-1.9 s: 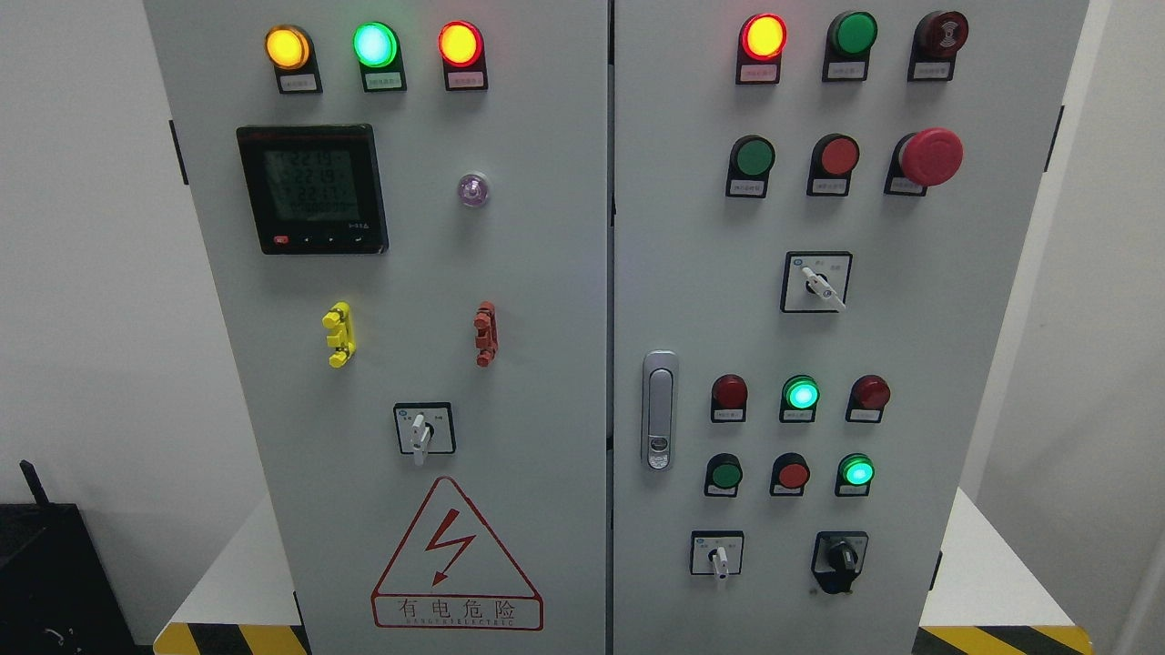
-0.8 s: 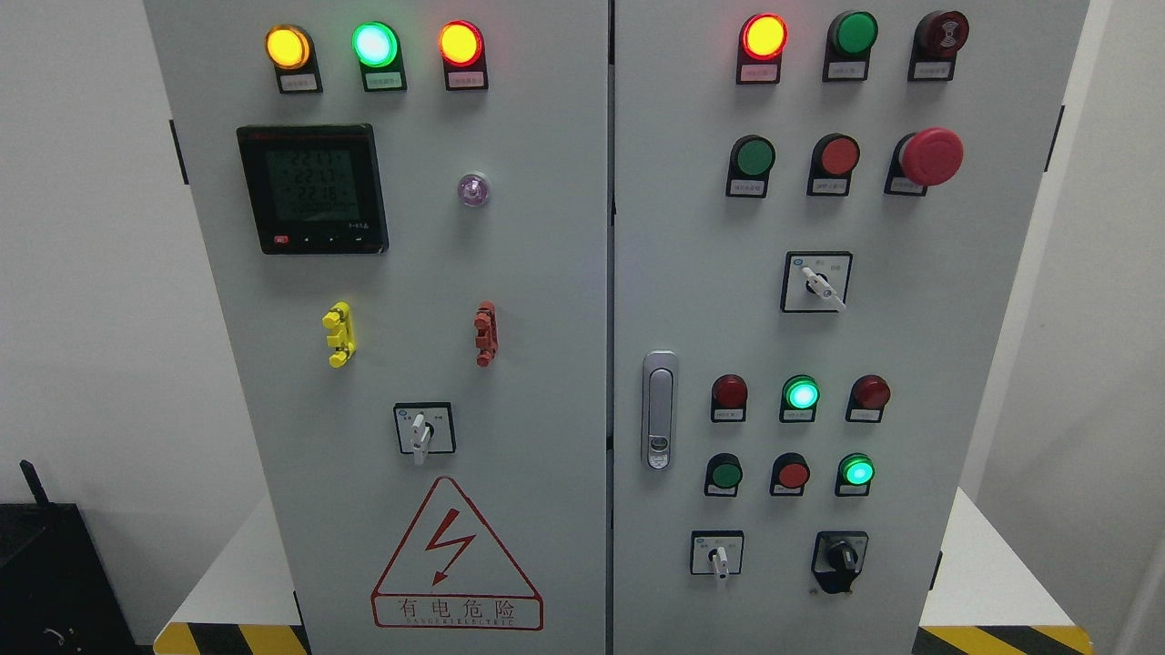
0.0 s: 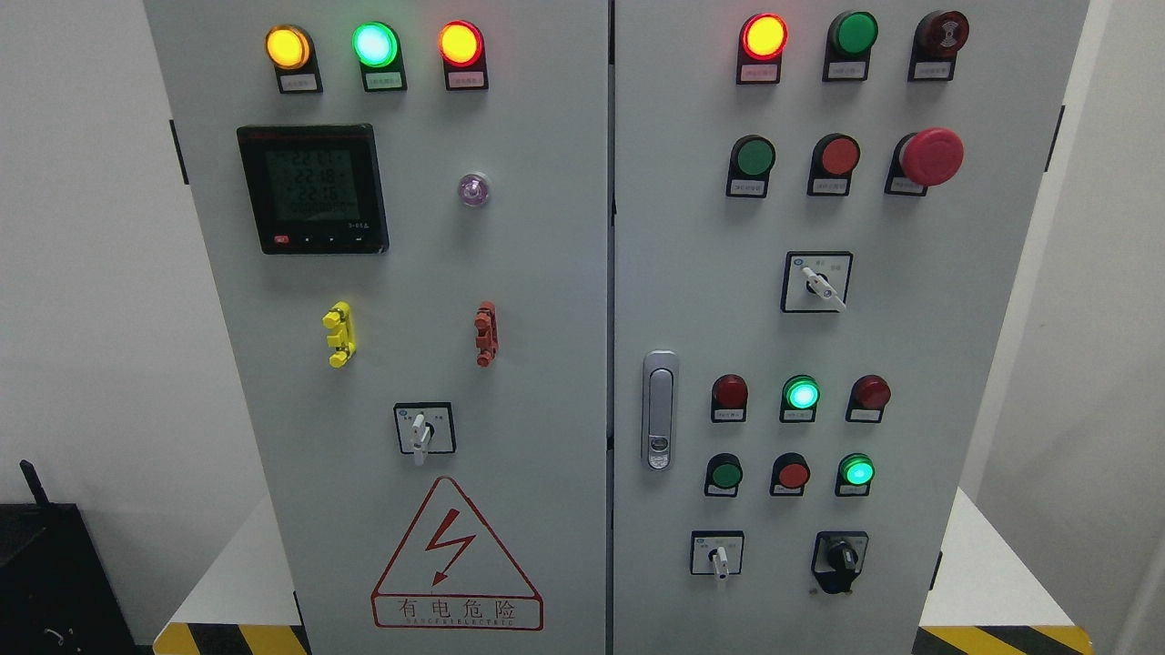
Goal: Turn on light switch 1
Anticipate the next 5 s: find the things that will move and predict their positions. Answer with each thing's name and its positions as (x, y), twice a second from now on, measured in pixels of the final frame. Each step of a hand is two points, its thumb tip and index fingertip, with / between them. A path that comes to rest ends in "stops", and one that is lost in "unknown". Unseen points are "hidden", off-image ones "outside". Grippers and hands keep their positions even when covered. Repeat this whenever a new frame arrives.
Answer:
grey robot hand: outside outside outside outside outside outside (420, 537)/(401, 525) (418, 518)/(395, 509) (415, 499)/(390, 493) (420, 486)/(392, 482) (425, 472)/(395, 470)

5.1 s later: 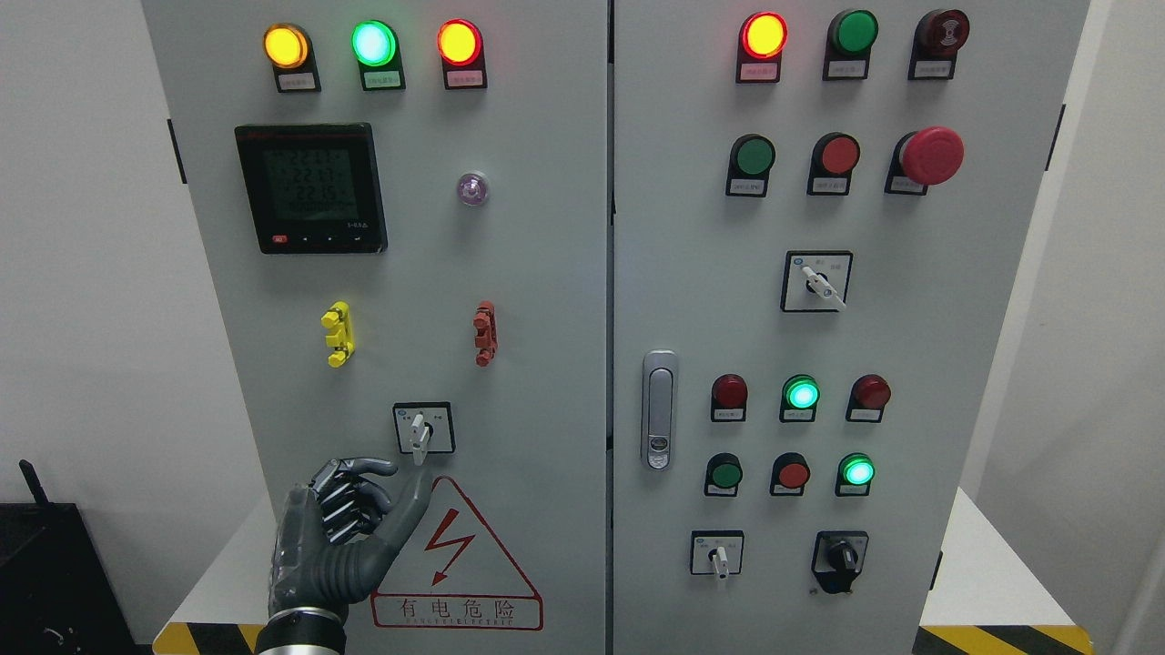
grey robot hand: (426, 469)/(395, 468) (430, 457)/(404, 457) (433, 449)/(406, 453) (435, 446)/(410, 455) (433, 442)/(406, 454) (431, 439)/(406, 453) stops

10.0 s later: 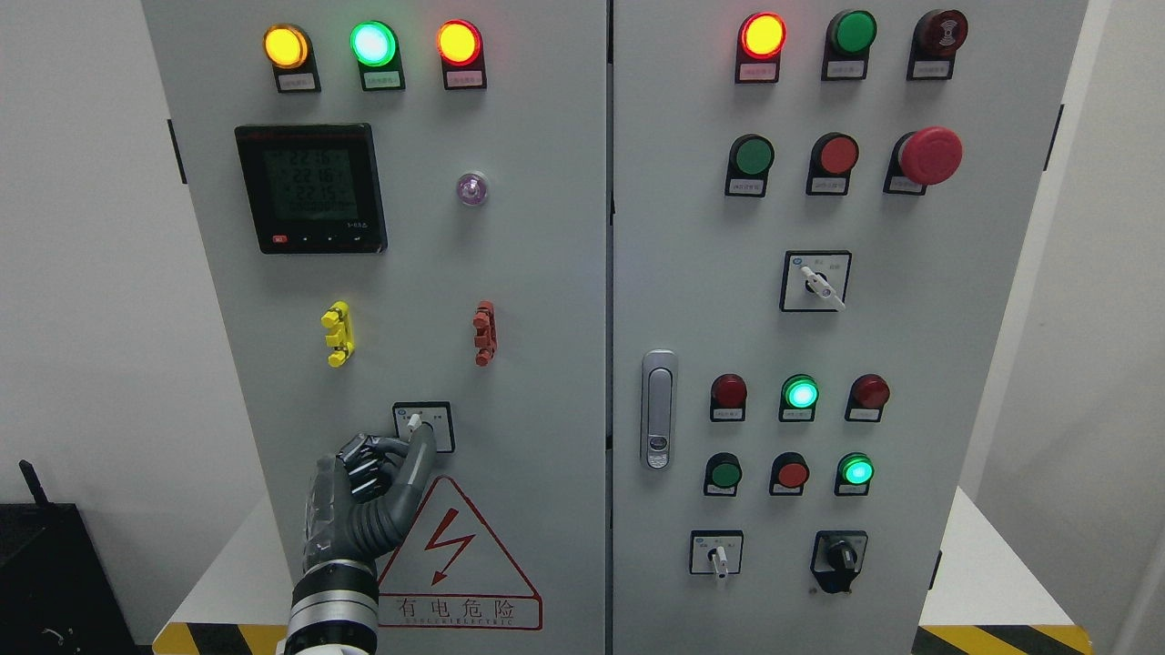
grey robot hand: (424, 426)/(408, 448) (424, 426)/(408, 446) (424, 426)/(408, 446) (424, 426)/(408, 444) (420, 426)/(406, 440) (418, 426)/(405, 440) (419, 425)/(404, 440) (423, 425)/(404, 443) (422, 432)/(401, 451) (402, 465)/(384, 480) (378, 552)/(363, 554)

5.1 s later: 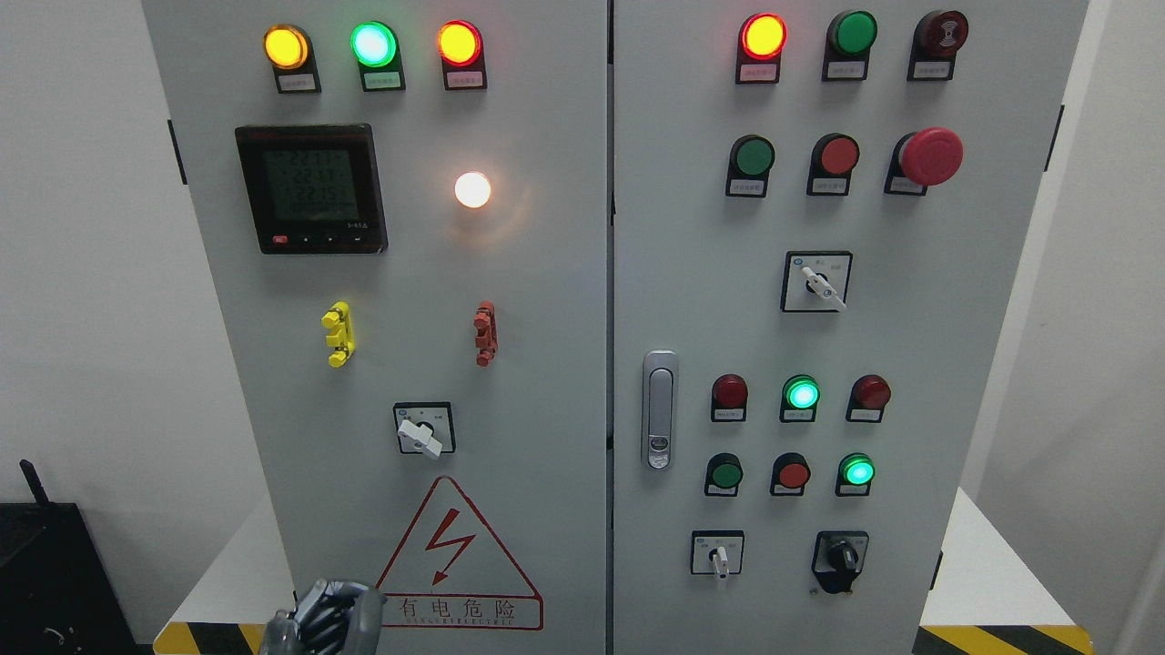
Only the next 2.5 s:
robot's left hand: (384, 596) outside outside outside outside outside

